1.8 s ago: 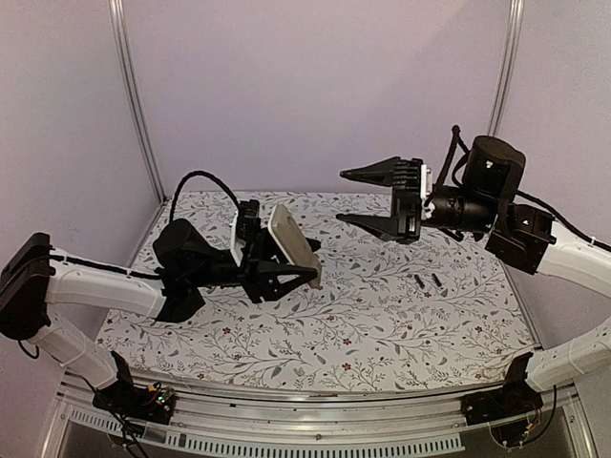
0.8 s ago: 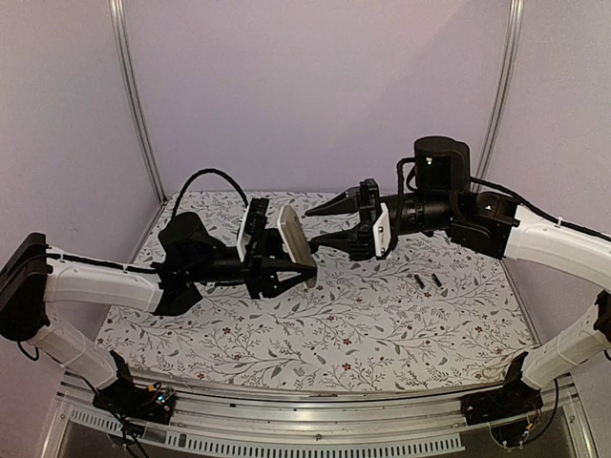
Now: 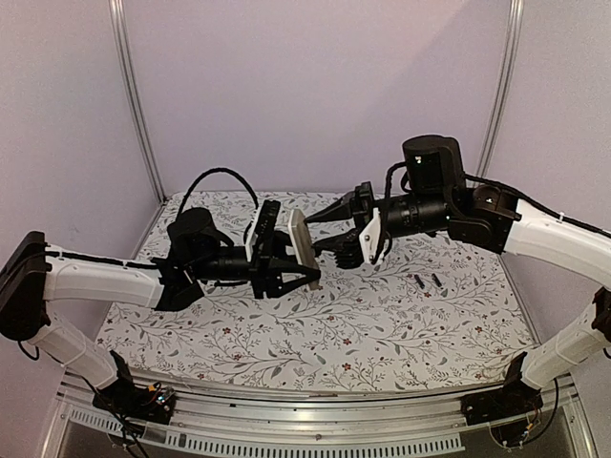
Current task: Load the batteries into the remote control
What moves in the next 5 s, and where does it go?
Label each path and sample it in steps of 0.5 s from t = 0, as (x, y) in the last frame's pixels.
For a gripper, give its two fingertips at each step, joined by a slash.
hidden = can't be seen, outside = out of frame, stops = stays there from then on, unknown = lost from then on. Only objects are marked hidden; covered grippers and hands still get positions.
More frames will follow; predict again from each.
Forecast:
robot's left gripper: (319, 252)/(319, 271) (319, 253)/(319, 272) (317, 254)/(319, 272) (311, 251)/(314, 267) (312, 252)/(314, 268) (314, 257)/(313, 274) stops
robot's right gripper: (312, 245)/(305, 222) (312, 245)/(306, 224) (315, 248)/(309, 229) (322, 266)/(315, 249) (322, 258)/(315, 233) (317, 255)/(310, 223) (316, 256)/(309, 226) (315, 256)/(309, 229) (316, 255)/(309, 231) (321, 264)/(313, 242) (329, 277)/(321, 255)

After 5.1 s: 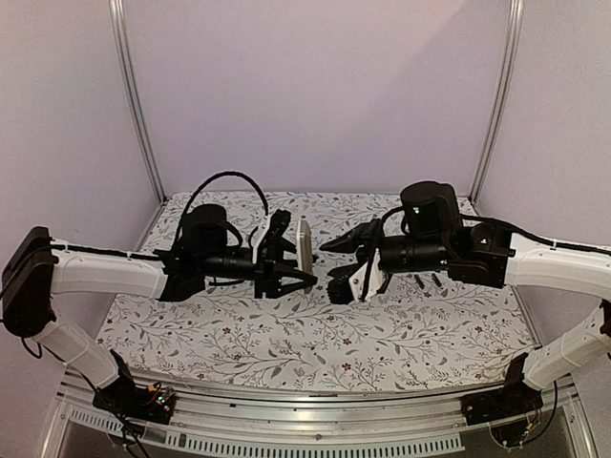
robot's left gripper: (315, 261)/(315, 279) (316, 262)/(314, 281) (320, 257)/(317, 277) (322, 260)/(319, 280) (325, 264)/(323, 283) (326, 257)/(322, 276) (326, 255)/(322, 275) (326, 256)/(323, 275) (327, 258)/(324, 278) stops
robot's right gripper: (328, 272)/(321, 248) (326, 267)/(320, 237) (324, 267)/(318, 233) (321, 268)/(315, 233) (320, 262)/(314, 228) (325, 262)/(319, 230) (327, 262)/(321, 232) (326, 260)/(321, 229) (324, 258)/(319, 227) (324, 257)/(318, 229) (325, 260)/(318, 234)

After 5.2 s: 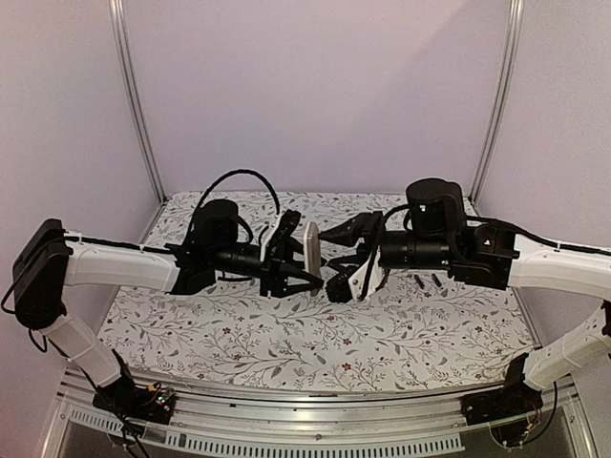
beige remote control: (312, 259) (312, 265) (307, 254) (303, 249) (297, 243) (295, 243) (295, 244) (295, 244) (307, 237) (334, 318) (344, 343)
small beige battery cover: (317, 245) (319, 251) hidden (332, 299) (322, 305) (319, 307) (319, 307) (319, 307) (319, 307) hidden (319, 307)
robot's left gripper: (325, 265)/(322, 283) (321, 270)/(319, 287) (313, 257)/(314, 274) (310, 255)/(313, 271) (307, 243)/(310, 261) (310, 241)/(313, 263) (311, 243)/(314, 266) (311, 244)/(314, 266) (307, 233)/(316, 274) (249, 208)/(277, 233) (229, 212)/(261, 226)
robot's right gripper: (327, 263)/(319, 238) (331, 273)/(322, 249) (345, 286)/(337, 261) (349, 283)/(346, 250) (311, 247)/(324, 193) (291, 255)/(295, 216) (286, 252)/(289, 229) (287, 252)/(289, 229) (299, 241)/(302, 219) (322, 306)/(326, 288) (336, 352)/(336, 335)

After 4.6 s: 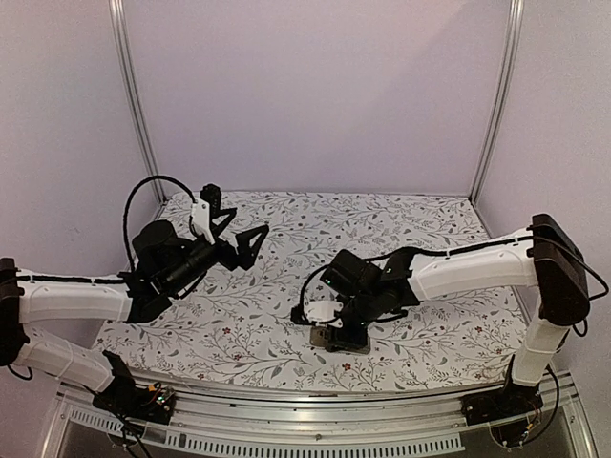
dark purple battery: hidden hidden (419, 281) (419, 281) (419, 281) (419, 281) (402, 260) (363, 230) (342, 254) (347, 273) (352, 292)
robot's left gripper: (236, 211)/(267, 228) (227, 212)/(260, 225) (227, 212)/(259, 225) (225, 219)/(257, 232) (224, 221)/(256, 234) (224, 221)/(255, 233) (224, 221)/(255, 233) (235, 221)/(263, 236) (278, 262)/(296, 295) (307, 305)/(309, 342) (316, 321)/(313, 355)
robot's right gripper: (330, 345)/(332, 327) (336, 355)/(336, 333) (325, 346)/(328, 308) (395, 230)/(414, 226) (411, 276)/(423, 273) (417, 281)/(422, 280) (413, 273)/(414, 272) (350, 198)/(351, 198) (342, 254)/(342, 252) (345, 280)/(345, 278) (350, 293)/(350, 291)

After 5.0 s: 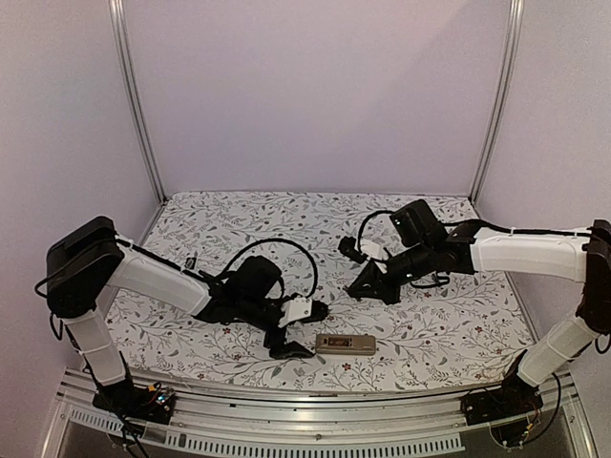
dark purple battery: (352, 293) (358, 301) (357, 295) (352, 289) (350, 289) (349, 289) (348, 289) (348, 289) (339, 286) (334, 273) (332, 258)
robot's left gripper: (316, 322)/(312, 356) (319, 301)/(320, 332) (337, 282)/(335, 307) (352, 276)/(350, 295) (351, 285)/(349, 298) (351, 283)/(349, 295) (349, 286)/(348, 293) (348, 288)/(348, 290) (339, 287)/(339, 289) (322, 258)/(322, 259) (319, 247)/(320, 248)
robot's right gripper: (350, 294)/(351, 292) (352, 303)/(352, 301) (357, 297)/(356, 295) (353, 293)/(353, 290) (352, 293)/(351, 291) (350, 294)/(350, 291) (350, 293)/(350, 290) (351, 293)/(350, 290) (355, 294)/(354, 269) (351, 268)/(355, 246) (341, 267)/(343, 252)

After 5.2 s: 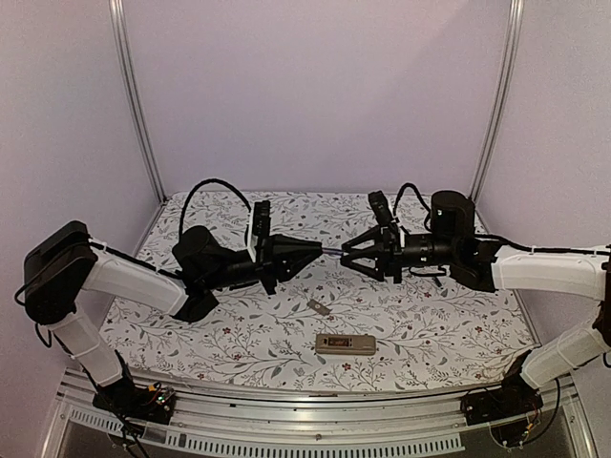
dark purple battery: (331, 251) (331, 253) (331, 256) (335, 278) (341, 318) (343, 340) (341, 340) stops
robot's left gripper: (320, 248)/(320, 249) (320, 248)/(320, 249) (320, 249)/(321, 252) (317, 253)/(323, 290) (306, 308)/(305, 337) (305, 326)/(302, 348) (305, 327)/(302, 349) (305, 328)/(302, 349) (305, 327)/(302, 349) (307, 325)/(305, 348) (321, 332)/(318, 350)
robot's right gripper: (341, 262)/(342, 250) (339, 261)/(339, 254) (339, 260)/(339, 258) (348, 280)/(349, 278) (355, 333)/(356, 332) (351, 336)/(351, 335) (348, 340)/(349, 339) stops

